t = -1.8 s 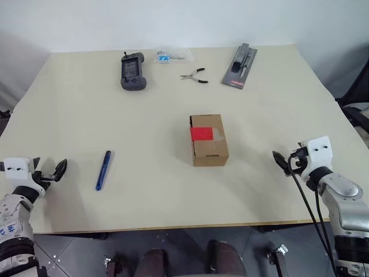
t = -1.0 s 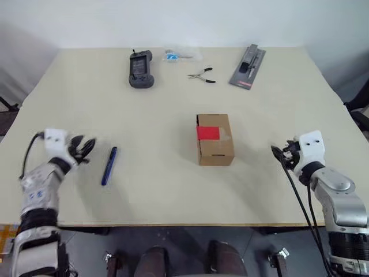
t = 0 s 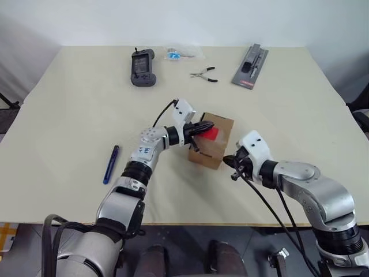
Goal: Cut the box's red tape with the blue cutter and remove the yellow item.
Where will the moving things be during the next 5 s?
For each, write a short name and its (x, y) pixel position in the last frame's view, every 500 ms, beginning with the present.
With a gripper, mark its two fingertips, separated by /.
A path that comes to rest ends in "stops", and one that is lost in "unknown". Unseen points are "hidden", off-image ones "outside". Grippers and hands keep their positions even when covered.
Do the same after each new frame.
cardboard box with red tape: (211, 140) (197, 127) (191, 126) (207, 140) (209, 143) (213, 143) (221, 146) (225, 155) (224, 160) (222, 160) (220, 160)
left gripper: (213, 122)/(214, 124) (171, 111)/(172, 112) (178, 111)/(179, 113) (201, 126)/(202, 128) (181, 145)/(182, 147) (184, 151)/(185, 153) (197, 141)/(197, 143) (201, 141)/(201, 143) (177, 142)/(182, 146) (139, 136)/(152, 142) (101, 130)/(121, 139)
right gripper: (223, 159)/(224, 158) (233, 136)/(234, 134) (234, 106)/(236, 104) (238, 111)/(240, 109) (229, 112)/(231, 111) (237, 127)/(239, 126) (243, 155)/(244, 154) (244, 177)/(245, 175) (246, 174)/(249, 168) (248, 160)/(254, 148) (250, 146)/(260, 128)

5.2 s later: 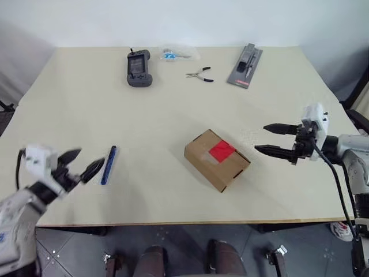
blue cutter: (108, 165) (110, 164) (110, 164) (111, 164) (111, 162) (113, 164) (109, 160) (106, 157) (104, 159) (103, 159) (98, 161)
left gripper: (81, 149)/(105, 158) (69, 187)/(93, 195) (100, 169)/(122, 175) (104, 170)/(119, 172) (107, 168)/(111, 170) (104, 167)/(112, 170) (86, 162)/(103, 165) (84, 150)/(106, 156) (93, 138)/(111, 145) (97, 147)/(111, 161) (93, 153)/(102, 168)
right gripper: (254, 147)/(263, 128) (259, 149)/(263, 128) (250, 152)/(254, 131) (254, 152)/(259, 131) (253, 150)/(259, 129) (249, 145)/(255, 123) (247, 146)/(254, 124) (244, 151)/(252, 129) (243, 153)/(253, 131) (231, 155)/(238, 129) (217, 156)/(219, 123)

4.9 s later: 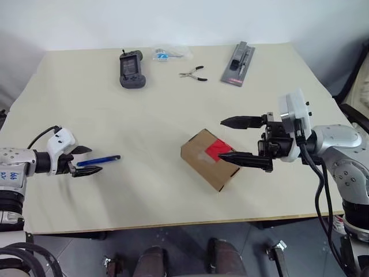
cardboard box with red tape: (213, 160) (210, 159) (213, 159) (211, 159) (209, 159) (211, 158) (213, 159) (216, 160) (224, 162) (228, 162) (228, 162)
blue cutter: (99, 160) (98, 163) (119, 175) (133, 184) (147, 192) (151, 192) (152, 193) (154, 193) (161, 190) (164, 189) (164, 189)
left gripper: (92, 150)/(103, 168) (96, 163)/(98, 167) (120, 175)/(121, 177) (128, 175)/(129, 177) (136, 175)/(137, 177) (134, 174)/(145, 187) (128, 164)/(144, 182) (129, 168)/(145, 187) (129, 165)/(147, 184) (141, 166)/(156, 188) (154, 174)/(169, 196)
right gripper: (217, 155)/(220, 122) (213, 160)/(215, 128) (212, 158)/(214, 126) (211, 159)/(213, 127) (210, 160)/(211, 128) (209, 161)/(211, 129) (207, 149)/(215, 123) (211, 135)/(227, 122) (220, 146)/(235, 130) (224, 162)/(237, 142) (227, 174)/(237, 150)

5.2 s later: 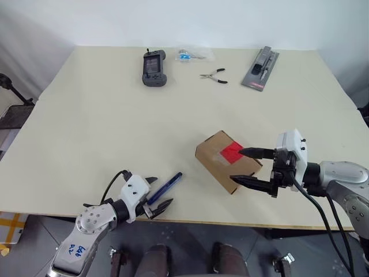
cardboard box with red tape: (228, 162) (225, 161) (221, 160) (219, 160) (219, 160) (219, 160) (218, 160) (216, 160) (213, 160) stops
blue cutter: (164, 189) (159, 189) (152, 188) (146, 193) (147, 194) (148, 193) (156, 170) (166, 142) (169, 134) (171, 136) (176, 133)
left gripper: (158, 178)/(174, 199) (153, 182)/(162, 195) (148, 187)/(150, 193) (141, 192)/(142, 198) (142, 192)/(143, 198) (144, 192)/(144, 198) (150, 170)/(152, 175) (158, 142)/(161, 147) (162, 136)/(165, 141) (163, 137)/(166, 143) (141, 126)/(155, 146)
right gripper: (229, 177)/(238, 151) (221, 175)/(227, 147) (209, 173)/(214, 141) (172, 186)/(174, 184) (157, 189)/(159, 185) (143, 194)/(146, 189) (154, 166)/(161, 158) (166, 132)/(178, 122) (161, 138)/(173, 125) (167, 137)/(168, 133) (177, 131)/(177, 128)

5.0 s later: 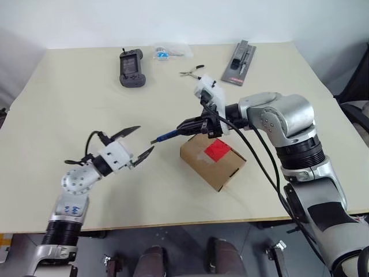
cardboard box with red tape: (213, 160) (214, 160) (217, 160) (218, 160) (220, 160) (222, 160) (223, 160) stops
blue cutter: (176, 133) (205, 102) (232, 99) (241, 112) (241, 127) (242, 136) (246, 136) (251, 144) (257, 150) (252, 147) (255, 147)
left gripper: (141, 126)/(155, 146) (125, 116)/(140, 143) (184, 117)/(188, 129) (204, 131)/(205, 134) (209, 142)/(209, 145) (212, 149)/(213, 151) stops
right gripper: (177, 131)/(177, 128) (208, 101)/(209, 97) (235, 100)/(236, 96) (242, 113)/(244, 108) (241, 127)/(244, 123) (243, 137)/(245, 132) (247, 137)/(249, 132) (252, 144)/(254, 140) (257, 151)/(259, 147) (252, 147)/(254, 143) (256, 147)/(258, 143)

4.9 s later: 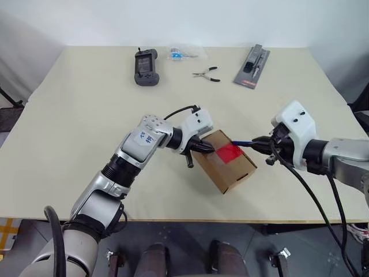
cardboard box with red tape: (224, 161) (225, 161) (225, 161) (221, 157) (213, 159) (196, 164) (192, 160) (195, 160) (196, 161) stops
blue cutter: (250, 144) (273, 158) (295, 155) (298, 165) (299, 165) hidden hidden hidden hidden (299, 166) (298, 166)
left gripper: (214, 149)/(215, 151) (215, 149)/(216, 151) (216, 148)/(216, 149) (201, 141)/(201, 143) (184, 153)/(184, 155) (180, 154)/(180, 155) (180, 148)/(180, 150) (199, 133)/(200, 135) (201, 147)/(201, 149) (197, 151)/(198, 152) (196, 151)/(197, 152)
right gripper: (250, 144)/(252, 140) (280, 159)/(281, 154) (295, 156)/(302, 150) (277, 158)/(295, 148) (245, 154)/(251, 147) (216, 161)/(217, 159) (211, 155)/(214, 149) (209, 152)/(222, 131) (217, 166)/(229, 145) (228, 177)/(241, 160) (231, 175)/(246, 163)

